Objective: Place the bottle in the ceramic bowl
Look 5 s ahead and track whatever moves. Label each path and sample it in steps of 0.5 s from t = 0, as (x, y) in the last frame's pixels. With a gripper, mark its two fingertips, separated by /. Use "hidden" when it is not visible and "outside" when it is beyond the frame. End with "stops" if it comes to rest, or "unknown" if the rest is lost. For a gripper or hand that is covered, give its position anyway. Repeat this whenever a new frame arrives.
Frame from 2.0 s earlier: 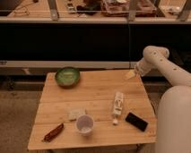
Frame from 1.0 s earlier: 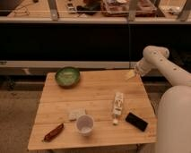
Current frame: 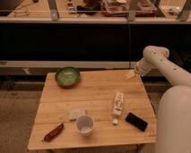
clear plastic bottle with white label: (118, 107) (118, 107) (118, 107) (118, 107) (118, 107) (113, 109) (111, 98) (111, 83) (112, 78) (110, 62) (101, 49)
robot's right gripper: (139, 75)/(125, 79) (139, 77)/(125, 80) (138, 85)/(123, 89) (130, 90)/(114, 96) (126, 98)/(110, 104) (115, 105)/(106, 109) (110, 97)/(109, 97) (109, 83)/(108, 83) (108, 78)/(108, 79) (108, 63)/(108, 64) (99, 51)/(98, 51)

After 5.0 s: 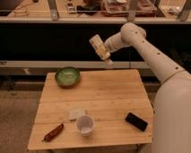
clear plastic bottle with white label: (101, 49) (83, 47) (73, 52) (67, 55) (68, 56) (68, 58) (64, 61) (64, 67) (66, 67) (64, 67) (64, 69)
robot's right gripper: (99, 51)/(98, 51) (82, 49)/(82, 50) (72, 55)/(72, 56) (66, 58)/(66, 59) (67, 58)/(67, 59) (70, 57)/(69, 58) (64, 61)/(64, 62) (63, 70)/(63, 71) (65, 68)/(65, 69) (64, 68)/(64, 69) (64, 71)/(63, 71)

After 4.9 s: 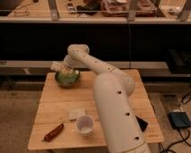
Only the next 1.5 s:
clear plastic bottle with white label: (64, 69) (65, 71) (64, 71) (64, 74)
robot's right gripper: (63, 70)/(63, 71) (64, 70)/(64, 75) (64, 66)/(63, 79) (64, 65)/(63, 79)

